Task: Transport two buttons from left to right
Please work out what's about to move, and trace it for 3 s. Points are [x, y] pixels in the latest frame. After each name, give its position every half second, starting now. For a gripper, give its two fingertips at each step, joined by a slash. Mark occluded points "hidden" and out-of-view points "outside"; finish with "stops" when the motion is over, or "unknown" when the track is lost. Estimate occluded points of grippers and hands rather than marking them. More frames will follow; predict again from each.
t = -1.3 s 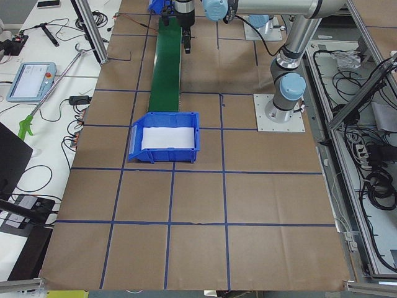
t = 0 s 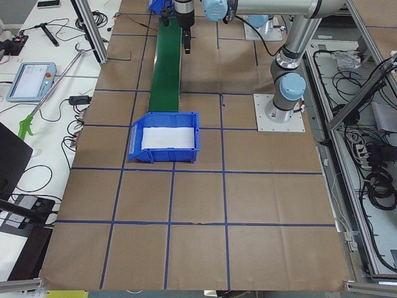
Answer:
robot's right gripper: [170, 1]/outside [168, 1]/outside outside outside outside outside outside

